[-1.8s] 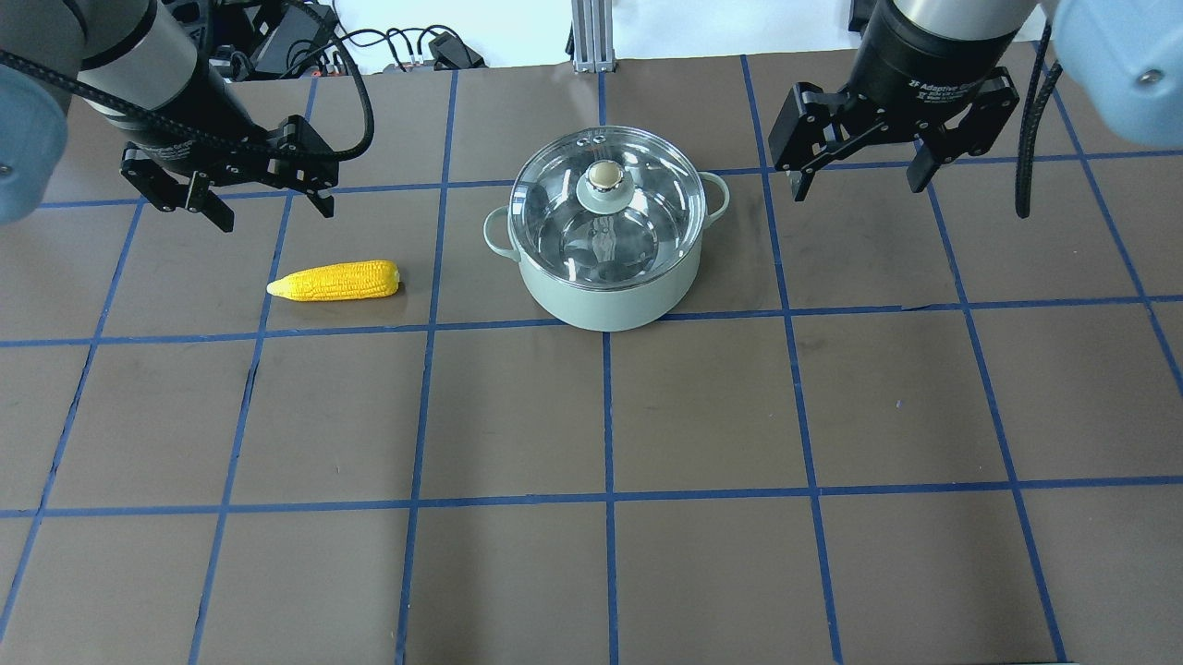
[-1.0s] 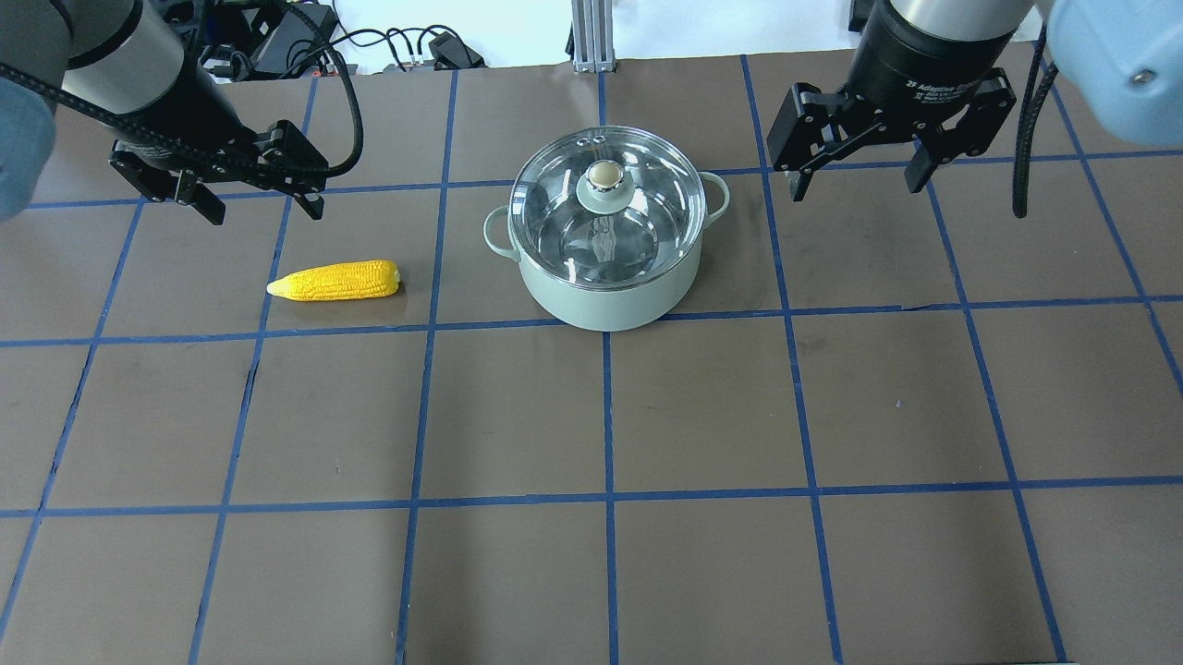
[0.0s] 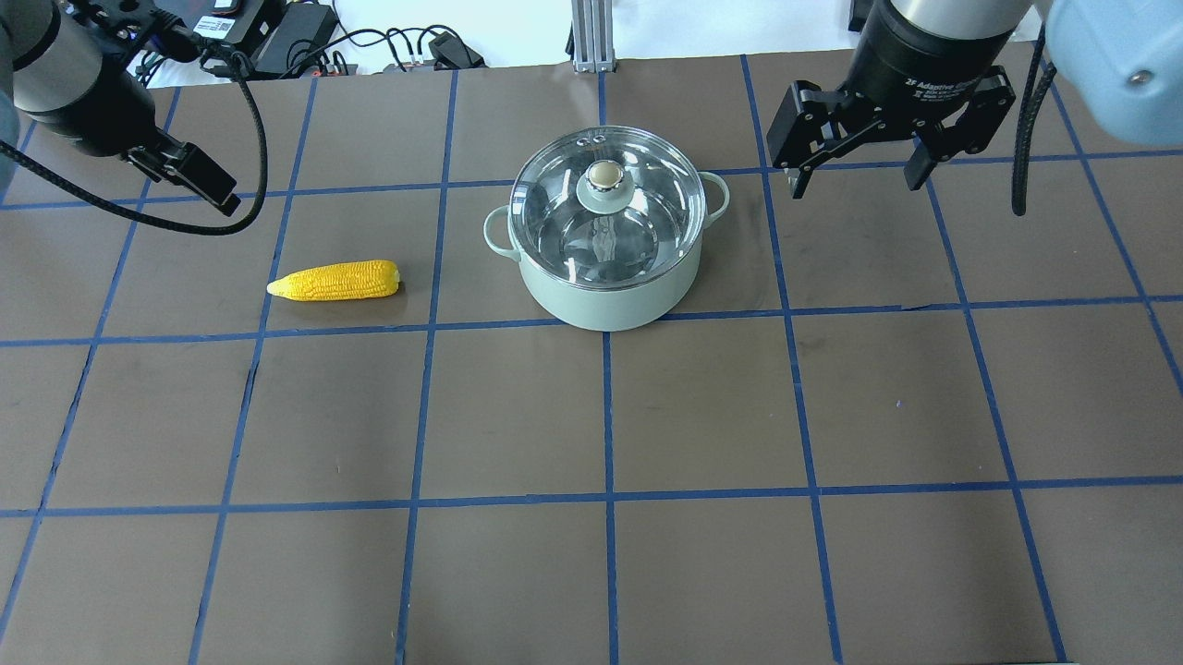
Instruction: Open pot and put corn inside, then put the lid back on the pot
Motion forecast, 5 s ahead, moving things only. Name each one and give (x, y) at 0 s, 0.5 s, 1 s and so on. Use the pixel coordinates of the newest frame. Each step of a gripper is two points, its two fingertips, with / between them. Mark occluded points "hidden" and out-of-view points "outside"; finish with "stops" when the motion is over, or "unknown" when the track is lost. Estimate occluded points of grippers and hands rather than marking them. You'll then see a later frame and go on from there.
yellow corn cob: (336, 281) (336, 281) (336, 281) (336, 281) (336, 281) (336, 281) (336, 281) (336, 281) (328, 265) (312, 229) (358, 178)
glass pot lid with knob: (606, 205) (606, 205) (606, 205) (606, 205) (606, 205) (606, 205) (606, 205) (606, 205) (618, 199) (641, 184) (757, 177)
robot's left gripper: (167, 175)/(232, 207) (213, 184)/(252, 230) (260, 226)/(278, 273) (285, 251)/(293, 297) (299, 240)/(297, 290) (319, 245)/(315, 295) (328, 258)/(323, 306) (334, 265)/(330, 307) (326, 264)/(323, 288) (307, 229)/(304, 251) (356, 172)/(356, 195)
robot's right gripper: (798, 190)/(904, 183) (798, 191)/(904, 184) (798, 192)/(904, 184) (777, 153)/(878, 146) (653, 149)/(738, 151) (574, 177)/(649, 181) (573, 181)/(644, 182) (579, 181)/(642, 182) (590, 178)/(628, 178) (601, 149)/(643, 149) (724, 135)/(774, 135)

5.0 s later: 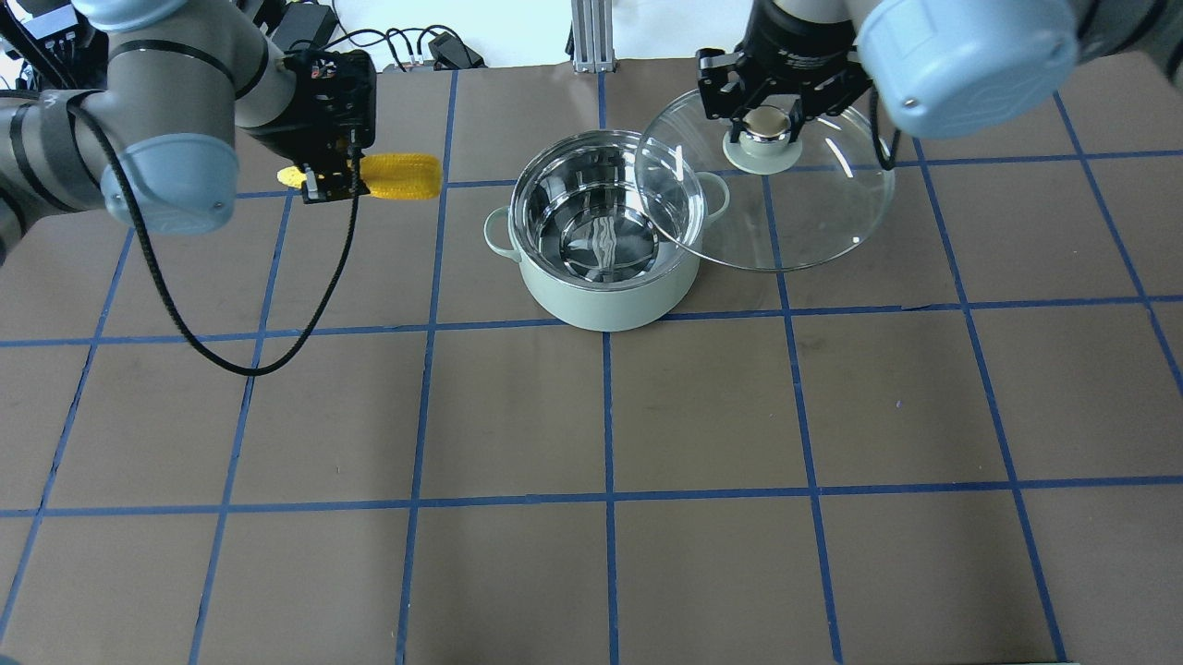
yellow corn cob: (362, 175) (479, 143) (567, 163) (596, 186) (615, 208) (614, 228) stops
glass pot lid with knob: (765, 177) (826, 212) (824, 212) (824, 212) (825, 212) (826, 212) (812, 195) (782, 178) (677, 185) (612, 192) (605, 200)
robot's left gripper: (362, 168)/(361, 192) (479, 135)/(483, 160) (560, 157)/(566, 180) (603, 178)/(608, 201) (602, 180)/(613, 218) (581, 129)/(615, 192) (444, 94)/(492, 145) (318, 113)/(386, 136) (233, 149)/(322, 154) (217, 187)/(311, 185) (254, 207)/(342, 198)
robot's right gripper: (732, 136)/(783, 135) (796, 168)/(851, 166) (794, 169)/(849, 167) (794, 168)/(849, 166) (794, 167)/(850, 166) (796, 168)/(851, 166) (793, 165)/(848, 163) (758, 131)/(810, 131) (633, 143)/(677, 143) (587, 166)/(628, 168) (585, 178)/(625, 180)

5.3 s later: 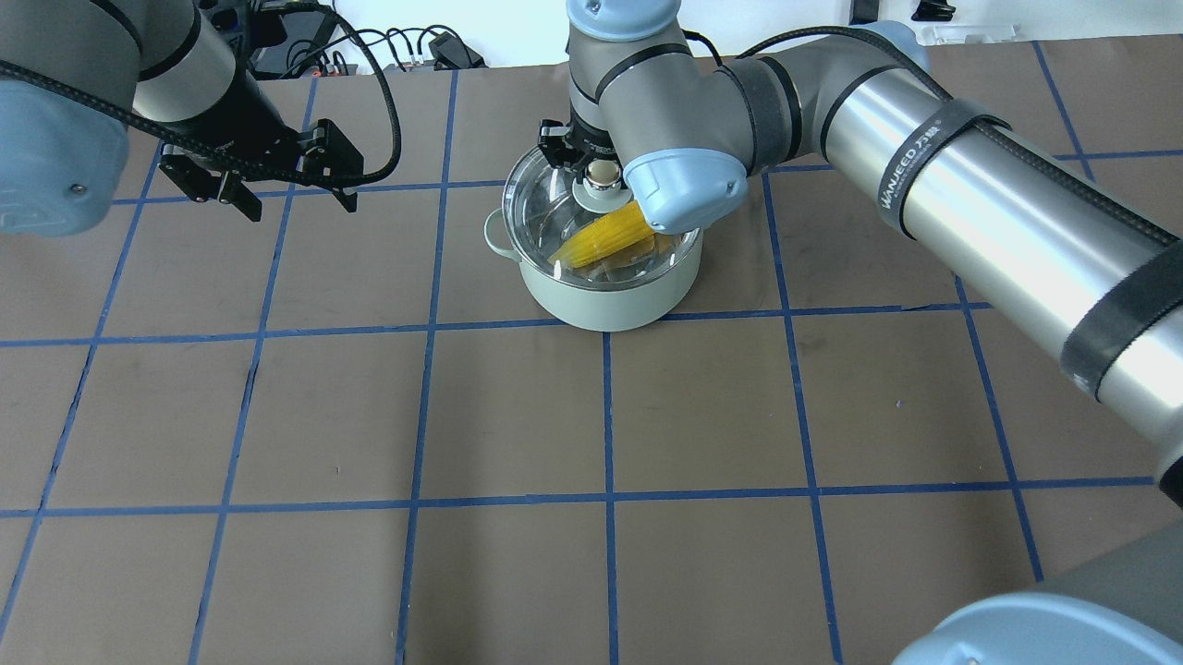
robot's left gripper: (263, 213)/(351, 204) (266, 221)/(353, 212) (269, 232)/(355, 224) (269, 232)/(355, 224) (256, 242)/(346, 233) (245, 241)/(337, 233) stops

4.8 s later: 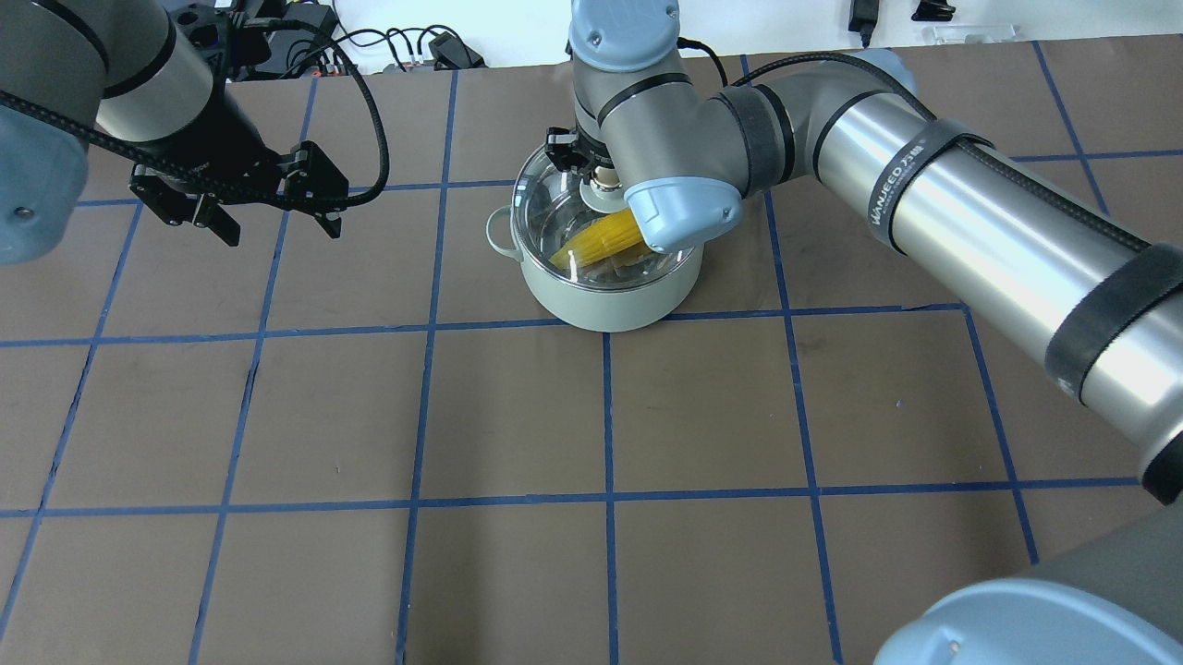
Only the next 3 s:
robot's right gripper: (593, 181)/(631, 184) (594, 183)/(632, 186) (592, 182)/(634, 185) (602, 157)/(679, 159) (749, 162)/(848, 156) (782, 182)/(888, 174) (785, 182)/(892, 175)

